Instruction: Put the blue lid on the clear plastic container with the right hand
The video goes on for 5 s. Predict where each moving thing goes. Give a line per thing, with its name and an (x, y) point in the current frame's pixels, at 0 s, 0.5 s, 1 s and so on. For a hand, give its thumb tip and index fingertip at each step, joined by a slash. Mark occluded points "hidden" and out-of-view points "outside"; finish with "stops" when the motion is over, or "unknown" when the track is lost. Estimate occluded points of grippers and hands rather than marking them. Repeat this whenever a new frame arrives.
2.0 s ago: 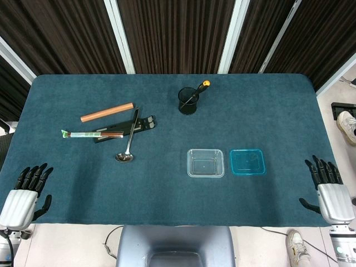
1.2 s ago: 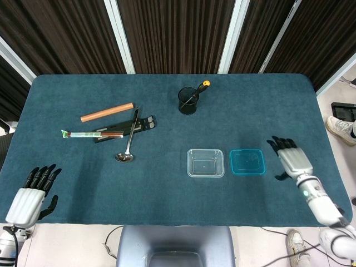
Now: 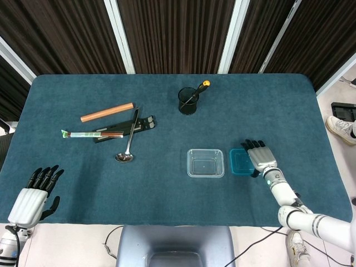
blue plastic lid: (248, 162) (247, 162) (247, 162) (247, 162) (248, 162) (247, 162) (245, 159) (243, 155) (228, 160) (212, 160) (208, 159)
right robot hand: (252, 176)/(241, 144) (251, 176)/(241, 144) (251, 176)/(242, 145) (251, 177)/(243, 146) (251, 177)/(243, 147) (251, 177)/(242, 147) (250, 174)/(241, 144) (247, 171)/(239, 139) (232, 177)/(223, 143) (215, 177)/(208, 143) (211, 175)/(206, 143)

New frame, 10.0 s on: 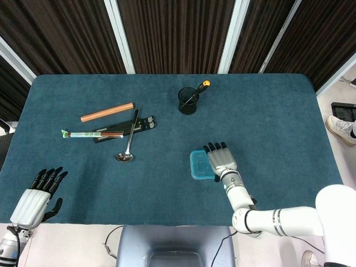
right robot hand: (215, 180)/(204, 146) (213, 179)/(203, 147) (209, 176)/(200, 150) (205, 176)/(196, 150) stops

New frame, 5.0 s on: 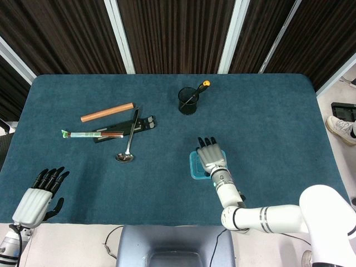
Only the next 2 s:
left robot hand: (62, 199)/(68, 172) (62, 199)/(68, 172) (62, 199)/(69, 172) (55, 195)/(60, 168) (52, 196)/(56, 169)
right robot hand: (206, 175)/(197, 151) (206, 174)/(197, 151) (209, 169)/(200, 142) (252, 172)/(245, 133) (303, 197)/(310, 159)

